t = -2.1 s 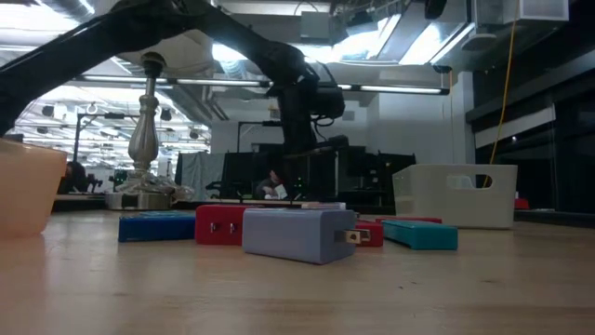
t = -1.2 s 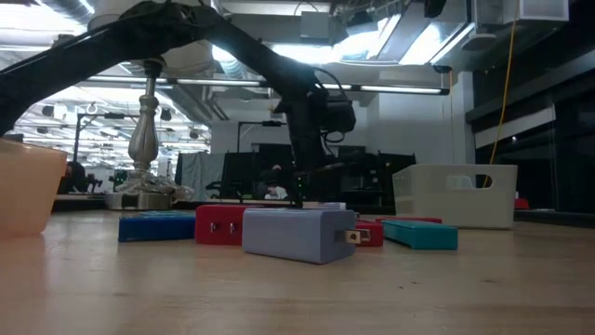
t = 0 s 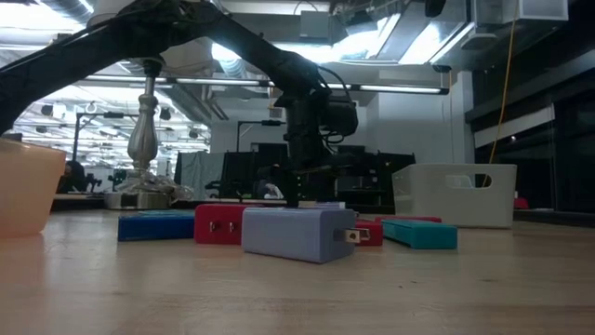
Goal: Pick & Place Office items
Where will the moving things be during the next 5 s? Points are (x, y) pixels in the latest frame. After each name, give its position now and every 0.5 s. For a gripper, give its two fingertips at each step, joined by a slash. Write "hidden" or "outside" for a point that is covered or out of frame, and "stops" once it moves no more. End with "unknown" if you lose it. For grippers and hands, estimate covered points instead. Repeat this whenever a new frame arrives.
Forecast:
pink charger: (311, 211) (310, 211) (315, 192) (348, 115) hidden (119, 37) hidden hidden hidden hidden hidden
robot's left gripper: (290, 227)/(312, 227) (290, 228)/(309, 228) (300, 222)/(317, 220) (336, 103)/(349, 92) (252, 47)/(263, 32) (110, 59)/(111, 27) outside outside outside (103, 115)/(99, 71) (271, 136)/(268, 124)

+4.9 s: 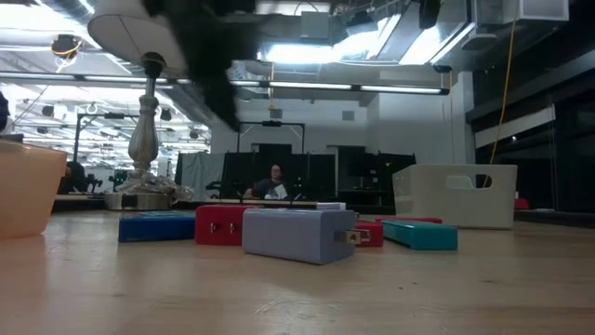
pale lilac charger: (331, 214) (331, 214) (331, 214) (331, 214) (331, 214) (331, 214) (331, 214) (333, 214) hidden hidden (158, 19)
robot's left gripper: (238, 131)/(235, 116) (325, 141)/(326, 128) (328, 139)/(334, 126) (335, 160)/(337, 149) (333, 201)/(326, 197) (340, 206)/(339, 203) (322, 237)/(320, 237) (338, 224)/(341, 217) (357, 14)/outside outside (163, 40)/(163, 29)
robot's right gripper: outside outside outside outside outside outside outside outside (484, 14)/(473, 26) (465, 88)/(458, 97) (464, 105)/(457, 111)

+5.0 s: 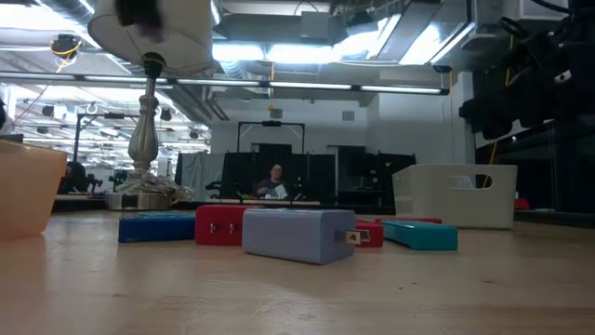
lavender wall charger: (299, 236) (299, 236) (299, 236) (299, 236) (299, 236) (299, 236) (299, 236) (299, 236) (299, 236) (299, 236) (406, 66)
robot's left gripper: (163, 40)/(163, 29) outside outside outside (109, 68)/(90, 9) (297, 6)/outside (301, 150)/(280, 128) (292, 148)/(233, 121) (324, 200)/(278, 186) (310, 274)/(266, 282) (411, 153)/(429, 112)

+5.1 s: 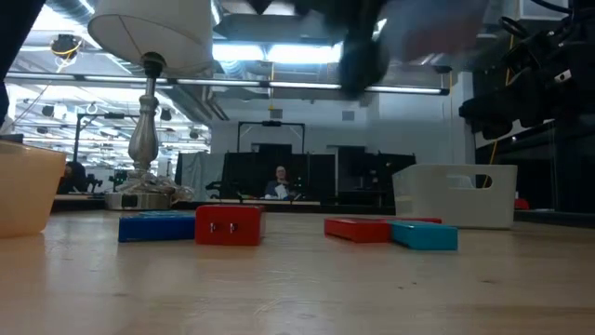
robot's left gripper: (442, 66)/(459, 3) outside outside outside outside outside outside outside (53, 75)/(68, 15) (183, 73)/(172, 37) (214, 137)/(147, 136)

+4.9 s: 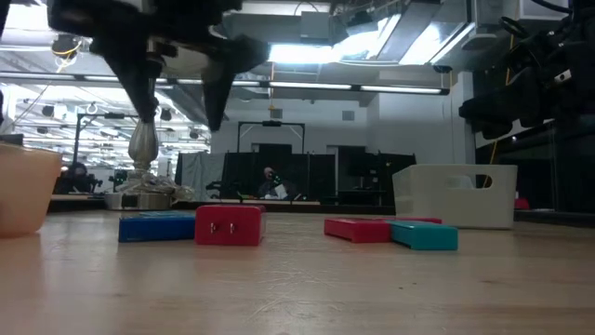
red wall charger: (230, 225) (230, 225) (230, 225) (230, 225) (224, 225) (311, 174) hidden hidden hidden hidden (55, 6)
robot's left gripper: (210, 130)/(149, 124) (283, 144)/(214, 159) (280, 163)/(219, 173) (269, 204)/(192, 209) (248, 257)/(176, 260) (322, 194)/(288, 198) outside outside outside outside (82, 10)/outside

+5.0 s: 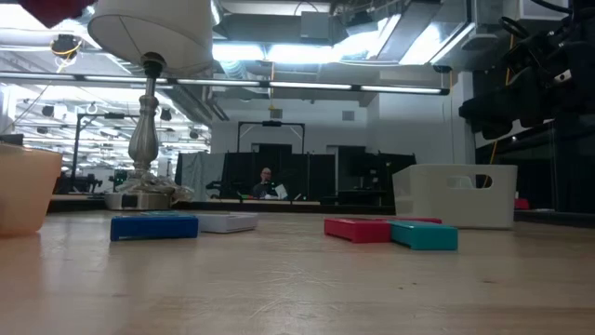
red wall charger: (55, 6) (13, 50) hidden hidden hidden hidden hidden hidden hidden hidden hidden
robot's left gripper: (82, 13)/outside (28, 67)/(34, 42) outside outside outside (126, 6)/outside (161, 3)/outside (178, 17)/outside (192, 35)/(222, 7) (194, 43)/(225, 17) (186, 67)/(219, 46)
robot's right gripper: (464, 105)/(457, 110) (464, 105)/(457, 110) (464, 105)/(457, 110) (464, 105)/(457, 110) (464, 105)/(457, 110) (464, 105)/(457, 110) (464, 105)/(457, 110) (462, 95)/(455, 100) outside outside outside/(468, 2)

